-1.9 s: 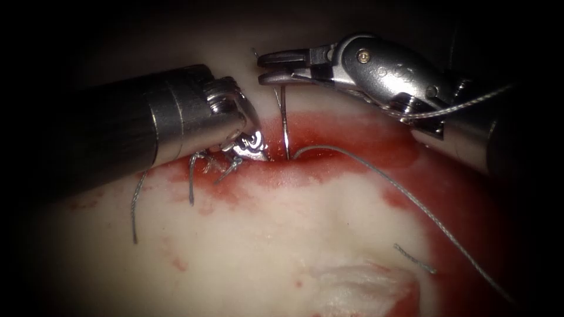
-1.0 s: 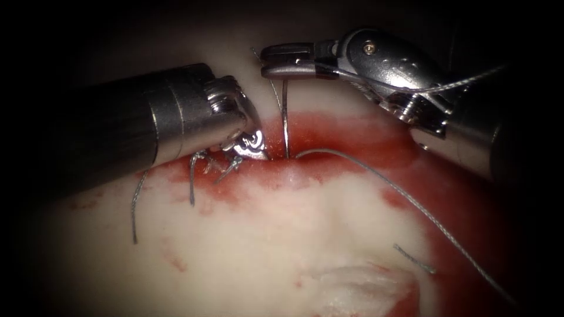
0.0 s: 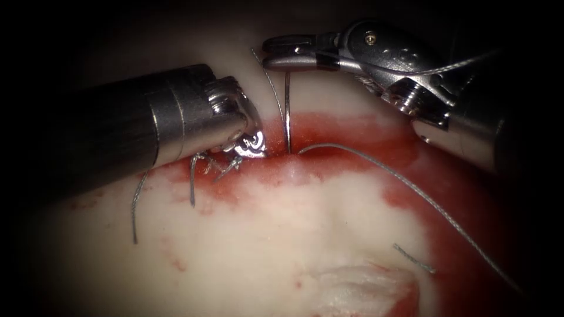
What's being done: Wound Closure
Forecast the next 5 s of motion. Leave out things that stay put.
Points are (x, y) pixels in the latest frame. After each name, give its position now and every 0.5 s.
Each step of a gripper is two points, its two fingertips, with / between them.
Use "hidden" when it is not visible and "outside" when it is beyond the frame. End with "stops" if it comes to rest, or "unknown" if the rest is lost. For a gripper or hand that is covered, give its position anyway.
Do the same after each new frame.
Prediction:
curved suture needle: (288, 115) (289, 113) (290, 110) (292, 107) (293, 104) (296, 102) (293, 103) (295, 102) (298, 102) (300, 114) (299, 120)
long braided suture thread: (401, 151) (401, 148) (401, 143) (401, 136) (401, 130) (401, 130) (401, 136) (398, 140) (394, 142) (383, 158) (382, 160)
left gripper: (277, 171)/(273, 173) (277, 170)/(273, 173) (277, 169)/(273, 172) (276, 168)/(273, 171) (276, 167)/(272, 169) (277, 168)/(274, 170) (278, 169)/(275, 172) (279, 168)/(276, 171) (281, 168)/(277, 170) (293, 155)/(289, 158) (291, 111)/(286, 116)
right gripper: (263, 44)/(264, 63) (264, 40)/(265, 58) (267, 37)/(267, 54) (269, 34)/(269, 51) (272, 31)/(271, 48) (277, 23)/(275, 40) (273, 27)/(272, 42) (275, 31)/(272, 47) (277, 35)/(275, 51) (277, 73)/(275, 85) (277, 89)/(275, 99)

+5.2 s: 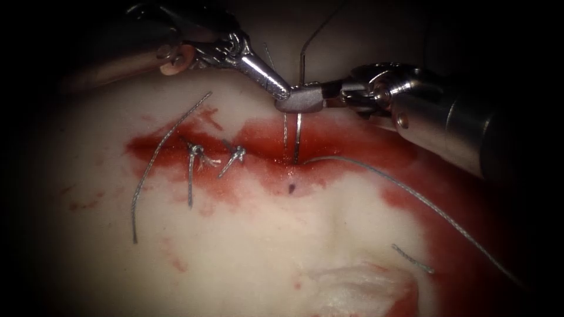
curved suture needle: (299, 122) (297, 125) (296, 127) (294, 129) (293, 129) (290, 130) (288, 146) (281, 155) (267, 143) (232, 93) (195, 55)
long braided suture thread: (382, 160) (381, 156) (381, 151) (381, 146) (381, 144) (380, 144) (374, 159) (376, 157) (380, 141) (363, 135) (338, 139)
left gripper: (290, 93)/(285, 100) (268, 122)/(264, 133) (260, 158)/(256, 171) (257, 177)/(252, 205) (271, 133)/(262, 225) (296, 160)/(290, 202) (297, 160)/(295, 175) (273, 124)/(274, 135) (234, 69)/(238, 87) (202, 19)/(208, 39) outside
right gripper: (277, 96)/(275, 105) (276, 104)/(275, 112) (275, 112)/(274, 119) (273, 118)/(273, 125) (272, 119)/(272, 126) (269, 123)/(270, 130) (278, 107)/(274, 128) (303, 79)/(292, 109) (315, 67)/(303, 93) (263, 123)/(262, 133) (235, 222)/(235, 231)

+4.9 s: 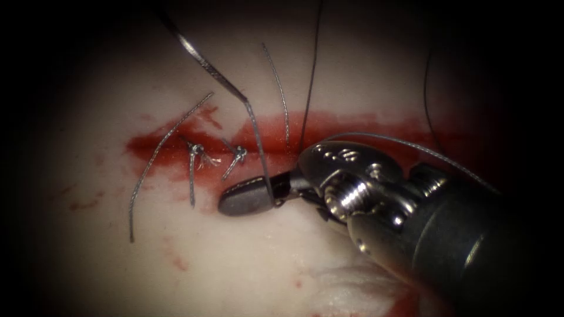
curved suture needle: (200, 57) (185, 51) hidden hidden (63, 134) (53, 125) (57, 129) (58, 132) (60, 135) (42, 104) (40, 129)
long braided suture thread: (339, 137) (323, 142) (305, 134) (304, 142) (304, 173) (306, 179) (317, 169) (326, 163) (339, 137) (320, 185) (280, 193)
short suture offcut: (152, 159) (149, 151) (142, 141) (137, 144) stops
right gripper: (220, 199)/(219, 209) (295, 279)/(297, 287) (367, 292)/(370, 300) (382, 254)/(388, 276) (327, 163)/(341, 223) (288, 147)/(304, 203) (300, 169)/(303, 181) (386, 165)/(389, 179) outside (468, 141)/(471, 150) (421, 199)/(420, 218)

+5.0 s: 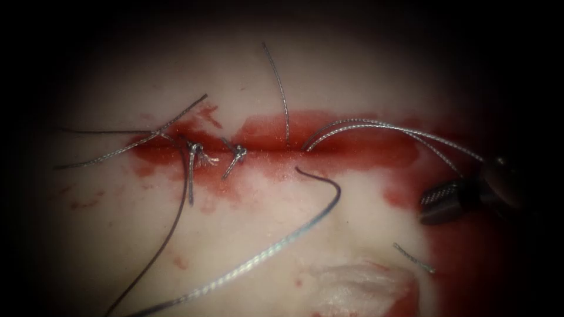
curved suture needle: (40, 129) (54, 223) (49, 253) (51, 247) (52, 248) (53, 236) (56, 238) (59, 242) (55, 229) (60, 223) (65, 225)
long braided suture thread: (280, 193) (311, 206) (322, 210) (322, 209) (322, 209) (318, 212) (323, 210) (330, 206) (346, 202) stops
left gripper: outside (58, 211)/(56, 225) (41, 224)/(41, 237) (46, 220)/(45, 233) (51, 226)/(50, 240) (55, 232)/(54, 246) (59, 238)/(58, 251) (64, 244)/(63, 258) (60, 229)/(58, 242) (67, 223)/(64, 236) (73, 226)/(70, 240)
right gripper: (421, 199)/(420, 218) (353, 195)/(351, 207) (313, 172)/(310, 178) (344, 167)/(341, 162) (310, 162)/(307, 156) (292, 179)/(287, 172) (337, 207)/(335, 206) (423, 248)/(426, 256) outside outside outside

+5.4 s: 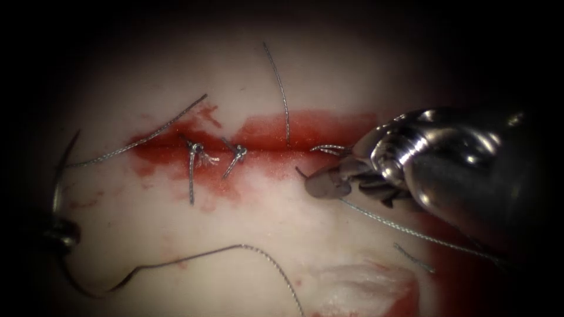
long braided suture thread: (342, 203) (342, 203) (341, 201) (346, 173) (344, 170) (344, 171) (344, 171) (333, 168) (312, 172) (308, 174) (308, 176)
right gripper: (313, 178)/(307, 188) (310, 185)/(307, 193) (372, 232)/(371, 241) outside outside (330, 180)/(319, 202) (333, 175)/(330, 186) (415, 217)/(413, 226) outside outside (378, 162)/(363, 196)

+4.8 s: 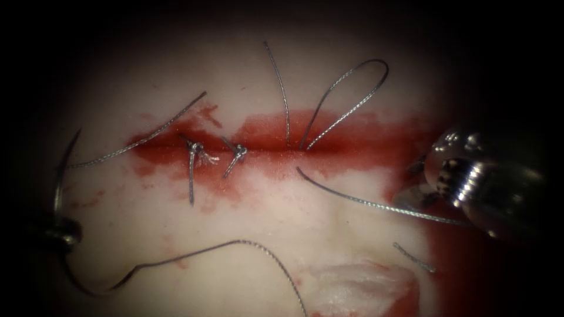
curved suture needle: (70, 225) (72, 227) (73, 227) (73, 227) (73, 227) (73, 228) (72, 228) (72, 228) (72, 228) (72, 228) (65, 176)
long braided suture thread: (308, 174) (307, 179) (307, 180) (304, 187) (302, 193) (301, 199) (299, 197) (298, 195) (298, 193) (298, 194) (280, 187)
left gripper: (80, 229)/(77, 243) (82, 230)/(78, 244) (83, 231)/(79, 245) (83, 231)/(79, 245) (83, 231)/(79, 245) (82, 231)/(79, 245) (82, 232)/(78, 246) (82, 232)/(78, 246) (81, 232)/(78, 246) (80, 232)/(77, 246) (68, 169)/(66, 180)
right gripper: (412, 166)/(395, 202) (340, 158)/(326, 189) (335, 166)/(309, 216) (408, 214)/(397, 238) (451, 243)/(449, 252) outside outside outside outside outside outside

